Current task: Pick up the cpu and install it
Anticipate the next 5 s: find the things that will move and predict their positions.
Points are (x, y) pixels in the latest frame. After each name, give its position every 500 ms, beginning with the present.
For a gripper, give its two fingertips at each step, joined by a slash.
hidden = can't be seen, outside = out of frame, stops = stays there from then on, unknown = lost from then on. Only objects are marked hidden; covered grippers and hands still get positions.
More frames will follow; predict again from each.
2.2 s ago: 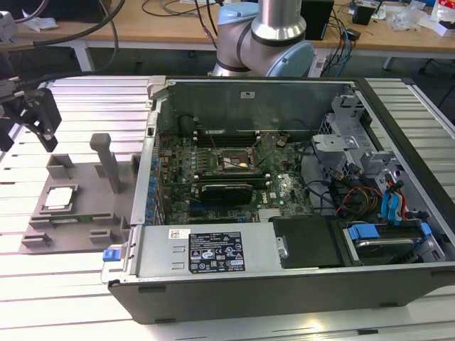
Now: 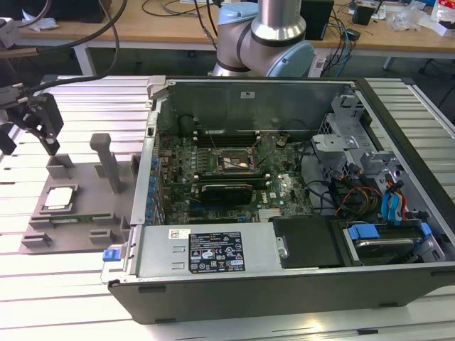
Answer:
gripper: (57, 153)/(18, 153) (57, 154)/(18, 154) (58, 155)/(19, 154) (58, 156)/(19, 155) (58, 156)/(20, 156) (59, 158)/(21, 158) (61, 161)/(23, 160) (62, 163)/(25, 163) (64, 166)/(27, 165) (65, 168)/(28, 168) (66, 170)/(30, 170)

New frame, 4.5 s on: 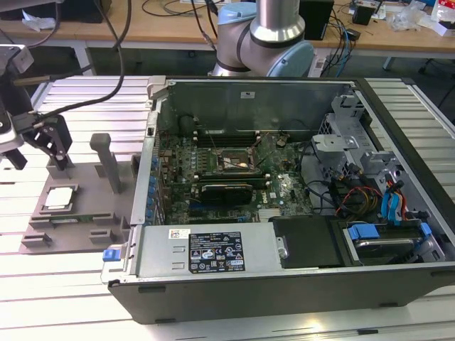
gripper: (65, 168)/(28, 168) (66, 170)/(30, 170) (67, 172)/(31, 171) (68, 173)/(32, 173) (69, 175)/(33, 174) (69, 176)/(34, 175) (70, 177)/(34, 176) (71, 178)/(36, 178) stops

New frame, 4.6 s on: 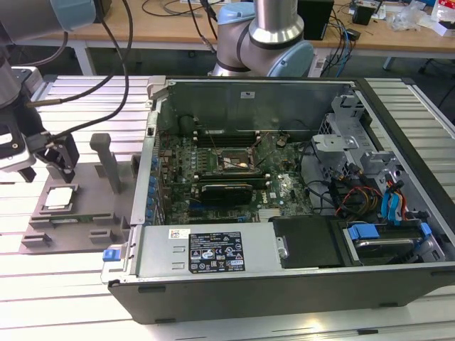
gripper: (72, 181)/(37, 180) (73, 181)/(38, 181) (73, 182)/(38, 182) (71, 184)/(37, 184) (71, 188)/(36, 188) (72, 190)/(37, 189) (73, 191)/(38, 191) (73, 192)/(39, 192) (73, 193)/(39, 192) stops

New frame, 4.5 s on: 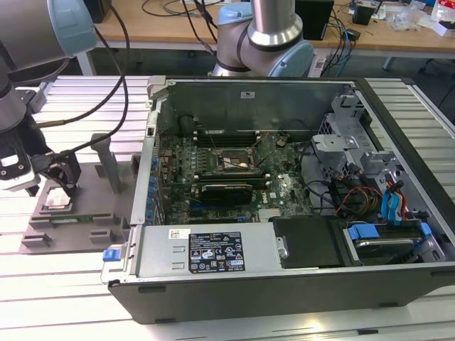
gripper: (74, 194)/(40, 193) (75, 195)/(41, 195) (77, 198)/(43, 198) (78, 199)/(45, 200) (79, 199)/(45, 200) (79, 199)/(46, 201) (80, 200)/(46, 202) (79, 200)/(48, 202) (76, 201)/(52, 202) stops

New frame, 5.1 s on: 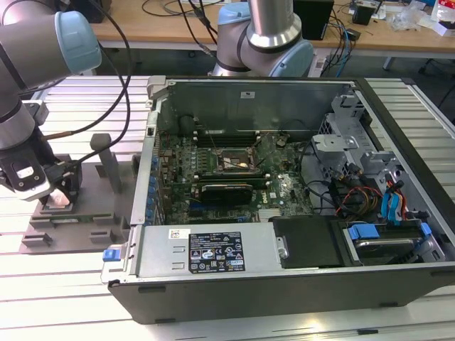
square silver CPU: (58, 198) (58, 197) (57, 196) (56, 195) (55, 193) (54, 192) (54, 191) (53, 190) stops
gripper: (76, 201)/(52, 202) (76, 200)/(52, 202) (75, 199)/(51, 201) (74, 198)/(51, 199) (74, 197)/(50, 199) (73, 196)/(49, 198) (73, 195)/(49, 197) (72, 194)/(48, 196) stops

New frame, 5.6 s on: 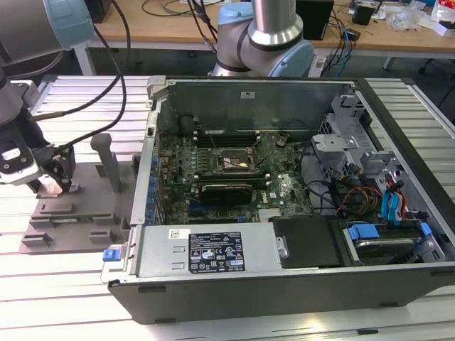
square silver CPU: (50, 186) (49, 185) (49, 185) (49, 185) (48, 184) (46, 182) (45, 180) (43, 179) (42, 177) stops
gripper: (69, 189)/(44, 191) (69, 189)/(44, 190) (69, 189)/(44, 190) (68, 188)/(43, 190) (68, 188)/(43, 189) (66, 185)/(41, 186) (65, 183)/(39, 185) (64, 182)/(38, 183) stops

